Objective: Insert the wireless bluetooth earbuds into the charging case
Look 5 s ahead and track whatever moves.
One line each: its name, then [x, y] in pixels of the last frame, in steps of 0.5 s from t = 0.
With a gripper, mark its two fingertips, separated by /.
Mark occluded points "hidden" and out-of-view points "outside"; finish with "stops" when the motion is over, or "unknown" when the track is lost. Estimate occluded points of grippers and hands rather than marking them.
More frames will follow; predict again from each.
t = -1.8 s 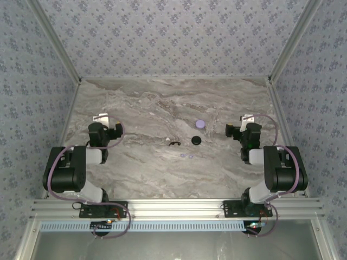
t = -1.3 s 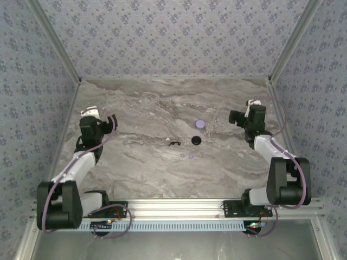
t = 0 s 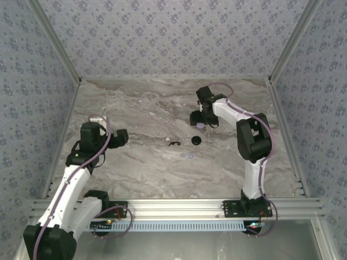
purple round charging case: [200, 124] [200, 124] [200, 124] [190, 124] [182, 125] stops
robot's left gripper: [105, 135]/[124, 132] [105, 136]/[124, 132] [105, 136]/[124, 133] [106, 137]/[124, 134] [106, 137]/[125, 134] [119, 134]/[135, 128] [154, 127]/[166, 124] [167, 127]/[175, 124] [171, 128]/[176, 126] [174, 127]/[179, 124] [177, 126]/[181, 123]
robot's right gripper: [195, 123]/[209, 123] [195, 124]/[207, 124] [196, 124]/[205, 124] [185, 124]/[193, 123] [177, 126]/[187, 124] [177, 125]/[189, 123] [190, 124]/[198, 126] [186, 124]/[191, 125] [185, 123]/[189, 124] stops

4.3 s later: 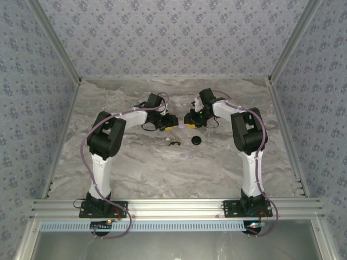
purple round charging case: [182, 125] [181, 125] [181, 125] [181, 125] [181, 125] [181, 124] [180, 119] [179, 113] [178, 109] stops
robot's left gripper: [172, 128]/[178, 125] [176, 126]/[181, 123] [177, 126]/[182, 123] [178, 125]/[182, 123] [180, 125]/[182, 123] [176, 124]/[179, 123] [172, 108]/[175, 108] [173, 110]/[175, 111] [175, 110]/[177, 111] stops
robot's right gripper: [184, 124]/[188, 125] [184, 124]/[187, 125] [184, 123]/[187, 125] [184, 123]/[187, 124] [185, 123]/[187, 124] [190, 120]/[195, 122] [192, 107]/[199, 109] [184, 109]/[189, 108] [181, 108]/[184, 106] [179, 110]/[181, 109] [179, 108]/[181, 108]

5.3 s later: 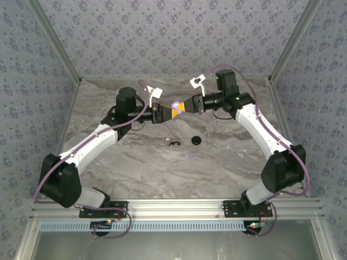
purple round charging case: [177, 108] [177, 109] [178, 110] [178, 110] [178, 110] [177, 113] [177, 114] [178, 115] [177, 117] [174, 119] [170, 122]
robot's left gripper: [175, 111]/[177, 113] [176, 110]/[178, 111] [176, 112]/[177, 113] [176, 114]/[178, 114] [176, 111]/[177, 113] [175, 112]/[176, 114] [176, 114]/[177, 117] [176, 116]/[177, 119] [176, 117]/[177, 119] [172, 121]/[173, 123] [168, 125]/[170, 127]
robot's right gripper: [179, 107]/[180, 106] [179, 107]/[179, 107] [181, 107]/[184, 105] [181, 111]/[183, 109] [180, 111]/[184, 109] [180, 112]/[185, 110] [179, 111]/[185, 109] [180, 109]/[187, 107] [185, 106]/[193, 104] [196, 124]/[205, 124] [196, 150]/[201, 149]

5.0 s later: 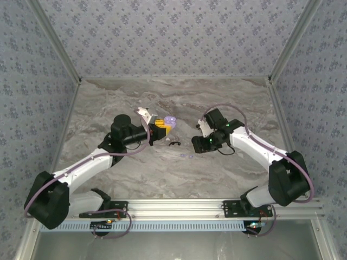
robot's right gripper: [196, 150]/[201, 149] [192, 160]/[194, 159] [190, 162]/[192, 161] [189, 160]/[191, 160] [189, 151]/[192, 151] [187, 147]/[193, 145] [187, 150]/[194, 147] stops

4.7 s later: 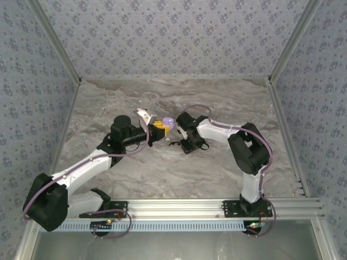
purple round charging case: [168, 123] [168, 123] [168, 123] [171, 123] [173, 123] [175, 123] [179, 122] [181, 120] [182, 118] stops
robot's left gripper: [166, 126]/[168, 128] [166, 126]/[168, 127] [166, 125]/[168, 127] [170, 126]/[172, 127] [172, 125]/[174, 126] [175, 125]/[177, 127] [178, 126]/[181, 127] [182, 122]/[184, 123] [182, 120]/[184, 121] stops
robot's right gripper: [188, 151]/[192, 148] [188, 150]/[192, 148] [189, 149]/[193, 148] [194, 145]/[197, 145] [197, 133]/[200, 134] [196, 122]/[198, 122] [191, 110]/[193, 110] [185, 109]/[188, 108] [182, 110]/[185, 110] stops

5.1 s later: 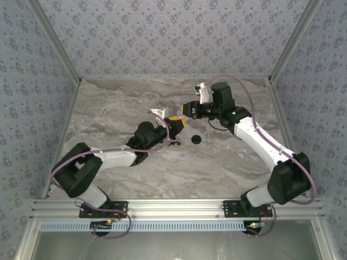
purple round charging case: [183, 116] [182, 116] [183, 116] [184, 117] [184, 117] [185, 118] [183, 117] [175, 117] [164, 118] [153, 119] [151, 120]
robot's left gripper: [182, 118]/[184, 119] [182, 118]/[184, 119] [182, 118]/[184, 119] [183, 120]/[185, 120] [184, 119]/[186, 120] [184, 120]/[186, 121] [183, 120]/[185, 121] [166, 116]/[169, 117] [154, 116]/[156, 117] [152, 122]/[154, 123] [150, 124]/[153, 125]
robot's right gripper: [181, 109]/[184, 109] [182, 111]/[184, 111] [181, 112]/[185, 112] [183, 115]/[189, 114] [184, 115]/[191, 114] [185, 115]/[191, 115] [183, 115]/[193, 114] [192, 118]/[203, 116] [191, 144]/[198, 142] [188, 152]/[191, 151] [185, 150]/[187, 149]

